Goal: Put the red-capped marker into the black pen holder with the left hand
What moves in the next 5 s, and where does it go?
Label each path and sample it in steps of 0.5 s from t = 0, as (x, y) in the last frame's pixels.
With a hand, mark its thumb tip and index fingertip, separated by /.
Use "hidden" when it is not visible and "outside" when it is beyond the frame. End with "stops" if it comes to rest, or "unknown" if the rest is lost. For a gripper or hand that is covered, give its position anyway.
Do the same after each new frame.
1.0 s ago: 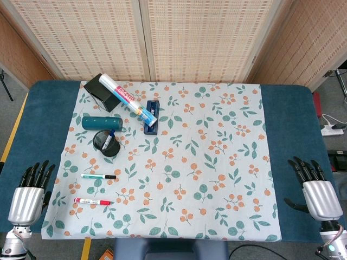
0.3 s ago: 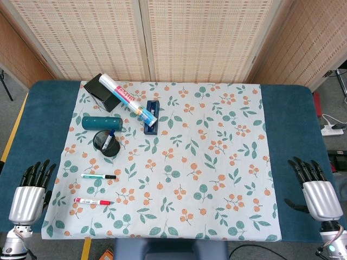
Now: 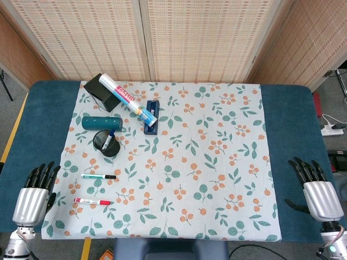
red-capped marker: (92, 201) (92, 201) (92, 201) (92, 201) (92, 201) (91, 203) (91, 203) (86, 197) (99, 164) (110, 141) (111, 138)
left robot hand: (55, 193)/(60, 166) (89, 220)/(99, 197) (109, 214)/(119, 194) (107, 209)/(116, 193) (100, 204)/(107, 191) (97, 203)/(100, 195) (97, 206)/(101, 198) (92, 201)/(96, 194) (105, 170)/(109, 162) (115, 146)/(117, 136) (115, 140)/(117, 131)
right robot hand: (285, 199)/(288, 160) (285, 199)/(288, 160) (287, 200)/(290, 162) (287, 199)/(290, 164) (287, 199)/(290, 165) (287, 200)/(288, 167) (287, 200)/(289, 170) (288, 199)/(290, 170) (290, 199)/(293, 170) (292, 199)/(295, 169) (293, 198)/(296, 169)

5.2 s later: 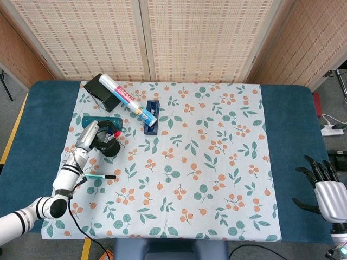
green marker with black cap: (99, 176) (99, 176) (99, 176) (99, 176) (98, 176) (97, 175) (92, 171) (98, 152) (105, 139) (107, 137) (110, 140)
left robot hand: (114, 141)/(117, 132) (108, 146)/(113, 129) (101, 175)/(107, 159) (103, 191)/(110, 178) (108, 186)/(115, 174) (106, 178)/(110, 168) (100, 175)/(104, 168) (105, 158)/(108, 151) (110, 142)/(113, 135) (108, 139)/(111, 126) (105, 145)/(107, 121)

